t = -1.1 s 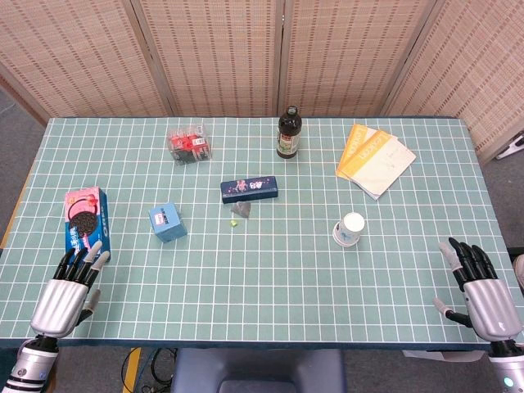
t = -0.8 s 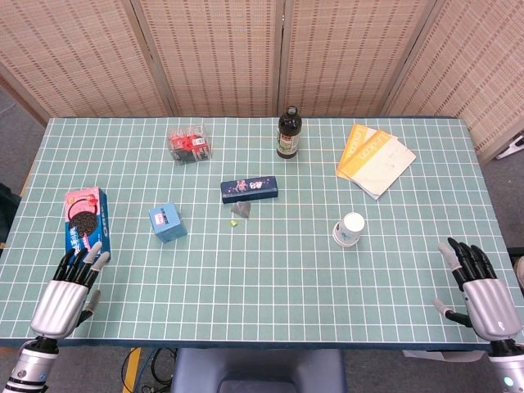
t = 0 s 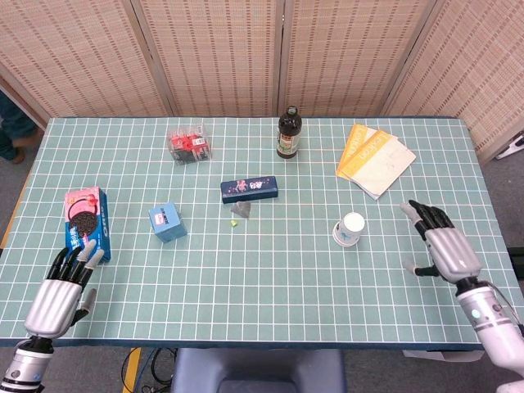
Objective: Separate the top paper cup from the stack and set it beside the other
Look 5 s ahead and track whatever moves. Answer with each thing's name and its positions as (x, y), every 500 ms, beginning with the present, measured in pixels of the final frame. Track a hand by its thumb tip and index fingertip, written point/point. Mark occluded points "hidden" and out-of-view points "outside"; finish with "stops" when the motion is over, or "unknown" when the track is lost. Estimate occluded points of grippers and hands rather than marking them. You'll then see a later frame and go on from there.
white paper cup with blue print: (350, 228) (350, 228) (350, 228) (350, 228) (350, 228) (350, 228) (349, 228) (353, 222) (368, 216) (382, 219) (387, 225)
left robot hand: (94, 290)/(103, 251) (89, 290)/(97, 251) (88, 290)/(95, 251) (87, 290)/(94, 251) (86, 290)/(93, 251) (86, 291)/(93, 251) (87, 291)/(93, 251) (89, 291)/(97, 251) stops
right robot hand: (404, 263)/(402, 205) (374, 245)/(367, 195) (358, 239)/(353, 198) (357, 238)/(352, 201) (357, 237)/(353, 205) (357, 237)/(354, 208) (356, 234)/(353, 209) (362, 229)/(358, 203) (378, 224)/(374, 198) (392, 227)/(388, 202) (396, 233)/(394, 208)

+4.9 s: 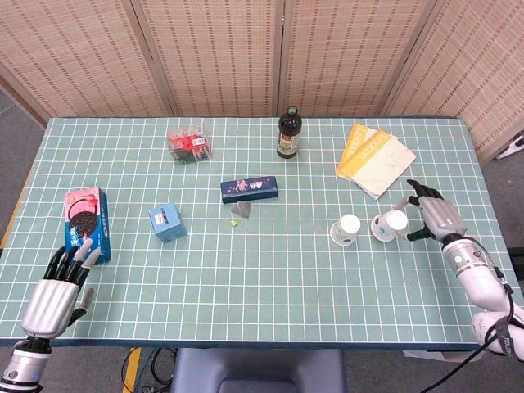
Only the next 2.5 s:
right robot hand: (398, 233)/(395, 208) (390, 233)/(388, 210) (386, 233)/(382, 196) (389, 237)/(388, 185) (426, 274)/(428, 218) (438, 292)/(446, 237)

